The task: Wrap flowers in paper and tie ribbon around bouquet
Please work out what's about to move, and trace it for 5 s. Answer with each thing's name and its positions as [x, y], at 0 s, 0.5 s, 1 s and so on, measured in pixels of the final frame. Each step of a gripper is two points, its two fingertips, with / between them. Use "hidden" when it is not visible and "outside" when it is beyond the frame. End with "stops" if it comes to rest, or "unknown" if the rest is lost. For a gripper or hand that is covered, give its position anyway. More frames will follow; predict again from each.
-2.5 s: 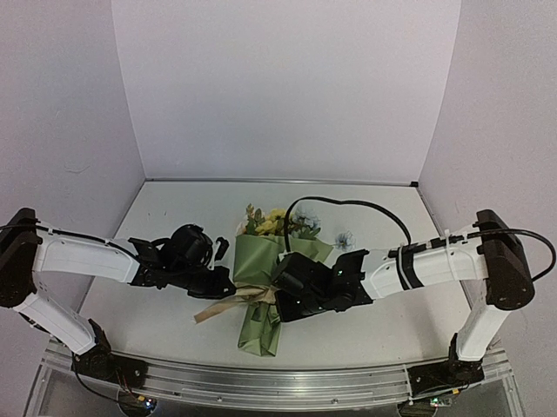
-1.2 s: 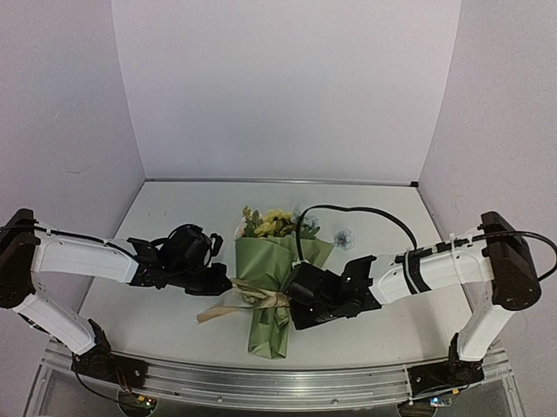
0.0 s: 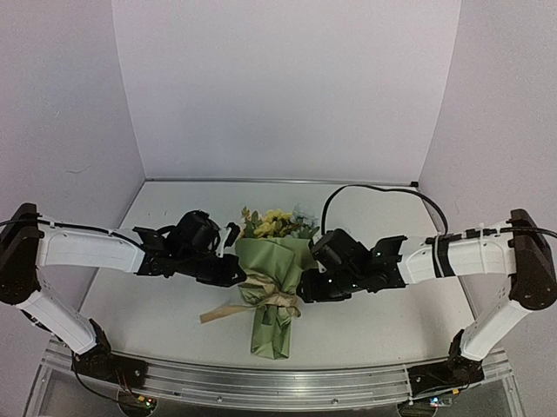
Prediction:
tan ribbon: [259, 299] [257, 300] [253, 301] [251, 302] [251, 302] [251, 302] [251, 303] [250, 307] stops
left gripper: [244, 281]/[246, 276] [242, 282]/[245, 278] [241, 284]/[243, 279] [239, 285]/[241, 281] [240, 286]/[242, 282] [240, 283]/[245, 277] [250, 285]/[256, 279] [263, 298]/[267, 293] [264, 306]/[267, 302] stops
right gripper: [300, 296]/[297, 291] [298, 298]/[295, 294] [295, 301]/[292, 297] [292, 304]/[289, 299] [287, 307]/[285, 303] [283, 313]/[280, 308] [278, 314]/[276, 309] [274, 311]/[272, 307] [278, 312]/[275, 308] [284, 313]/[281, 308] [286, 319]/[284, 314]

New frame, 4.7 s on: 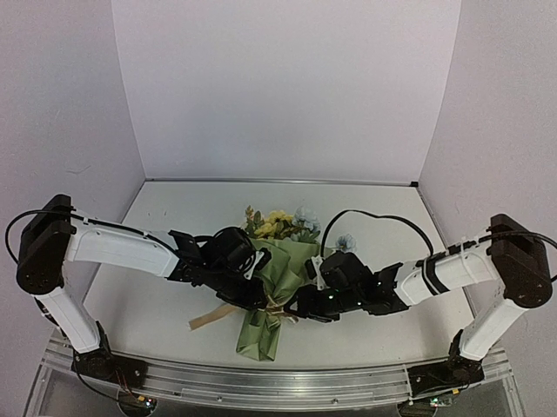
tan ribbon: [250, 309] [249, 309] [251, 309] [251, 309] [251, 310] [251, 310] [251, 311] [254, 309] [256, 307] [259, 305] [261, 303]
left gripper: [264, 308]/[266, 304] [264, 308]/[266, 304] [264, 308]/[266, 304] [264, 308]/[266, 304] [264, 308]/[267, 304] [264, 308]/[267, 304] [264, 307]/[267, 303] [254, 294]/[258, 290] [243, 282]/[250, 277] [247, 285]/[255, 279] [254, 292]/[263, 283]
right gripper: [286, 313]/[284, 308] [286, 323]/[284, 319] [292, 305]/[289, 300] [292, 306]/[290, 301] [291, 307]/[288, 303] [289, 309]/[287, 304] [289, 311]/[286, 305] [296, 311]/[293, 306] [303, 311]/[301, 307] [306, 309]/[304, 305] [308, 308]/[305, 303]

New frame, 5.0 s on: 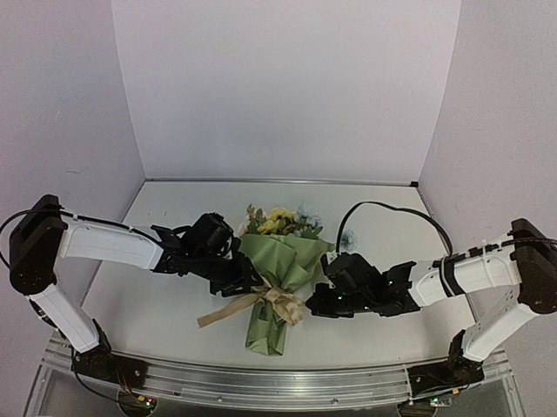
left gripper: [253, 292]/[263, 283] [260, 287]/[268, 280] [264, 285]/[268, 280] [259, 290]/[262, 285] [246, 299]/[249, 294] [246, 297]/[249, 292] [251, 294]/[254, 289] [252, 295]/[255, 290] [252, 294]/[256, 289] stops
right gripper: [308, 308]/[305, 303] [308, 308]/[305, 303] [310, 310]/[307, 306] [320, 309]/[317, 305] [324, 314]/[323, 309] [327, 304]/[326, 300] [326, 299]/[324, 294] [324, 299]/[322, 294] [322, 301]/[320, 296] [310, 311]/[308, 303] [297, 321]/[295, 310]

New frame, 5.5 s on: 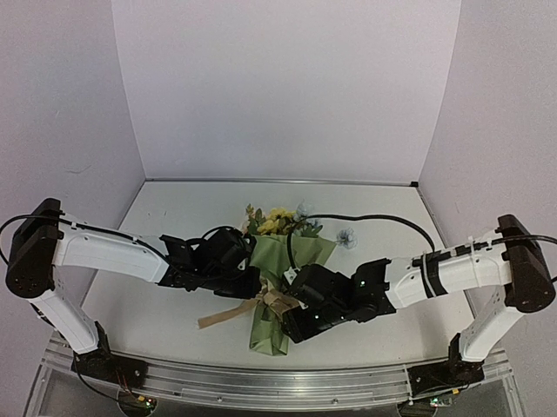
left gripper: [258, 294]/[261, 288] [258, 294]/[261, 289] [258, 294]/[261, 289] [257, 295]/[261, 289] [252, 295]/[255, 290] [250, 296]/[253, 291] [244, 295]/[247, 290] [237, 293]/[239, 288] [230, 291]/[232, 287] [224, 293]/[226, 289] [218, 295]/[220, 291]
right gripper: [285, 330]/[284, 316] [287, 327]/[285, 314] [288, 323]/[286, 311] [290, 319]/[287, 308] [300, 304]/[297, 296] [297, 305]/[294, 298] [296, 305]/[293, 298] [298, 304]/[294, 297] [300, 303]/[295, 296] [303, 305]/[299, 299] [307, 306]/[303, 300]

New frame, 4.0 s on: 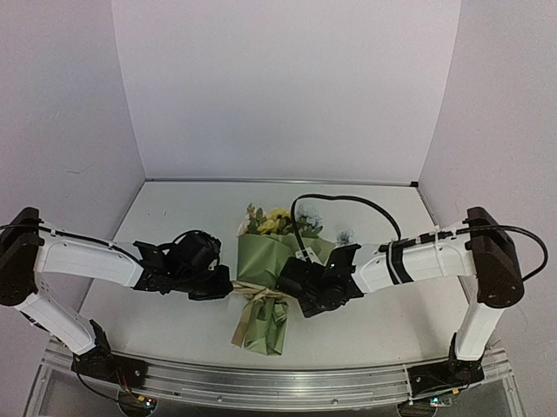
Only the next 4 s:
tan ribbon: [260, 302] [259, 302] [259, 302] [259, 302] [261, 301] [264, 301] [268, 301] [273, 305] [273, 306]
left gripper: [231, 291]/[232, 287] [224, 293]/[226, 289] [218, 295]/[220, 291] [217, 295]/[218, 290] [216, 294]/[218, 290] [220, 293]/[223, 288] [225, 291]/[232, 284] [218, 263]/[228, 251] [204, 215]/[211, 202]
right gripper: [299, 303]/[295, 296] [303, 305]/[299, 298] [307, 306]/[303, 300] [309, 304]/[307, 299] [312, 303]/[311, 297] [312, 305]/[311, 298] [310, 309]/[308, 299] [328, 277]/[319, 262] [369, 239]/[363, 222]

